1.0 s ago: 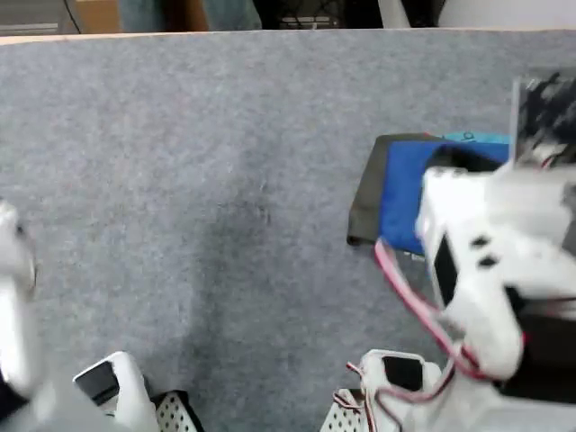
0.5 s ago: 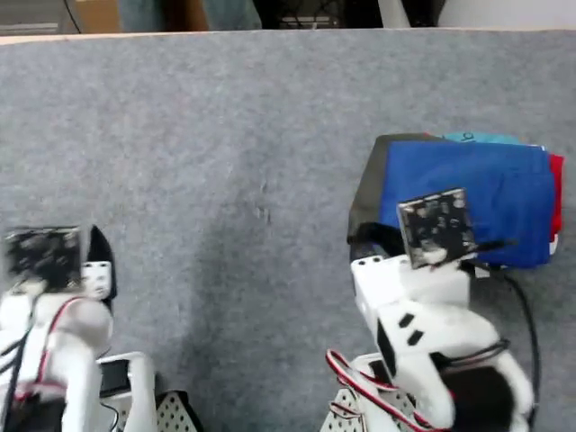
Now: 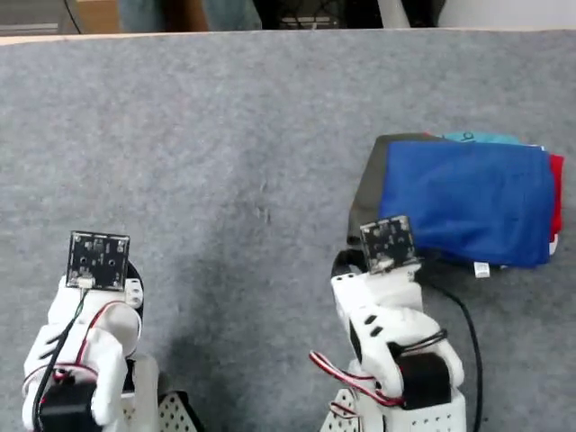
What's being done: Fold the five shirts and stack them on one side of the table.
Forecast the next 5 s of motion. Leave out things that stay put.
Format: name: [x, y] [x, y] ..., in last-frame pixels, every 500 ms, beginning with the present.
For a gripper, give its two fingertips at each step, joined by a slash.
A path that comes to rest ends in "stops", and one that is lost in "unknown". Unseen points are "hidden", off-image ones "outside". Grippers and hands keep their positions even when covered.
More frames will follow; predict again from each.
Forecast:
left gripper: [122, 258]/[112, 261] [138, 282]/[129, 284] [151, 301]/[142, 301] stops
right gripper: [378, 263]/[371, 270] [369, 282]/[362, 287] [362, 297]/[355, 301] stops

